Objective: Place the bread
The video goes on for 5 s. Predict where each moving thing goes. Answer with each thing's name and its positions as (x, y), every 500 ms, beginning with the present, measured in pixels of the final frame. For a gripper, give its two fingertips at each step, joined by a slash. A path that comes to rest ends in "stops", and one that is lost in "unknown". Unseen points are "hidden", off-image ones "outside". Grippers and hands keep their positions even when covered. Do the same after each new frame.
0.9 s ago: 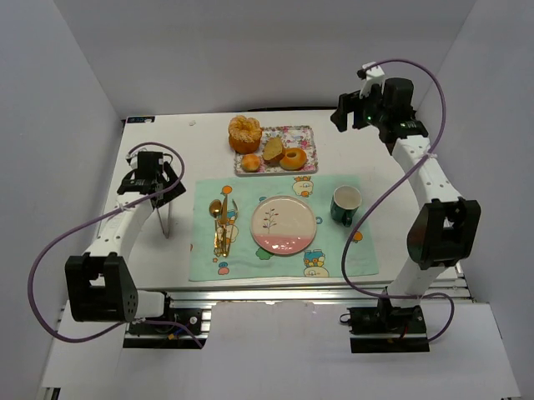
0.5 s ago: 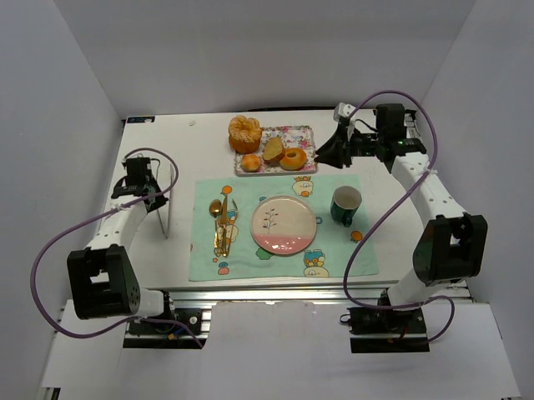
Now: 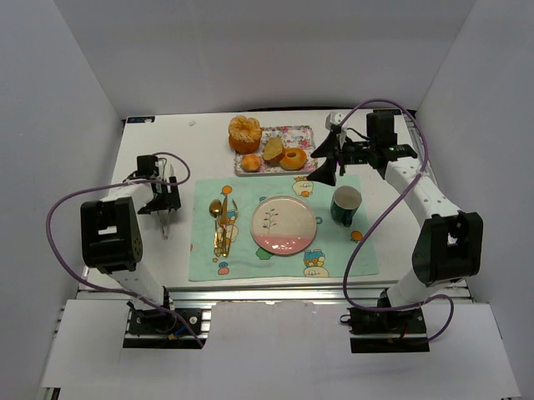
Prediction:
metal tongs: (164, 201) (164, 200) (159, 201) (182, 186) (216, 160) (222, 146) (227, 147) (230, 147) (229, 147) (230, 149) (231, 151)
robot's left gripper: (151, 212)/(174, 208) (153, 204)/(171, 200) (156, 204)/(163, 203) (185, 187)/(187, 186) (215, 161)/(223, 155) (222, 150)/(230, 143) (227, 153)/(234, 146) (230, 153)/(237, 146) (228, 155)/(236, 147) (228, 156)/(236, 148) (232, 154)/(235, 151)
robot's right gripper: (306, 177)/(310, 156) (309, 172)/(314, 151) (311, 167)/(317, 148) (313, 165)/(320, 146) (313, 164)/(319, 146) (313, 167)/(319, 149) stops

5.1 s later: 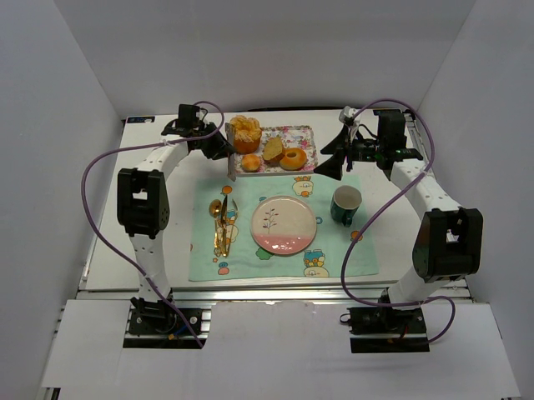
metal tongs: (231, 152) (227, 135) (231, 154) (245, 193) (257, 225) (257, 210) (255, 191) (254, 176) (216, 179) (161, 204) (161, 216)
large round orange bread: (244, 134) (244, 116) (255, 124) (275, 170) (290, 210) stops
robot's left gripper: (232, 154)/(235, 151) (230, 137)/(232, 134) (236, 154)/(238, 151) (255, 218)/(258, 216) (260, 230)/(264, 227) (257, 231)/(265, 225) (252, 201)/(260, 196) (256, 181)/(263, 177) (220, 180)/(225, 180) (157, 216)/(164, 216) (151, 220)/(170, 220)
robot's right gripper: (313, 169)/(320, 152) (314, 170)/(320, 152) (320, 167)/(327, 147) (323, 166)/(331, 146) (323, 166)/(331, 146) (323, 166)/(331, 146) (323, 168)/(330, 149) (323, 169)/(330, 150) (323, 170)/(330, 151) (323, 172)/(329, 153) (323, 176)/(330, 157)

